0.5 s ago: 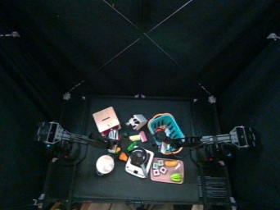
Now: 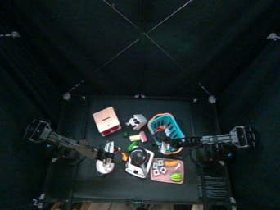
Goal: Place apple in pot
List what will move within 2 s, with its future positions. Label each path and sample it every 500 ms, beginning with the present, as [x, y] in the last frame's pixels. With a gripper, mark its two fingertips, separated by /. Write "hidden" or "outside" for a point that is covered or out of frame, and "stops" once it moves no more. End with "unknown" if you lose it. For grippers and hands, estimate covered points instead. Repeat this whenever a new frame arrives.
robot's left gripper: [120, 151]/[117, 161] [111, 160]/[109, 170] [111, 160]/[109, 171] [112, 155]/[110, 166] [113, 154]/[111, 164]

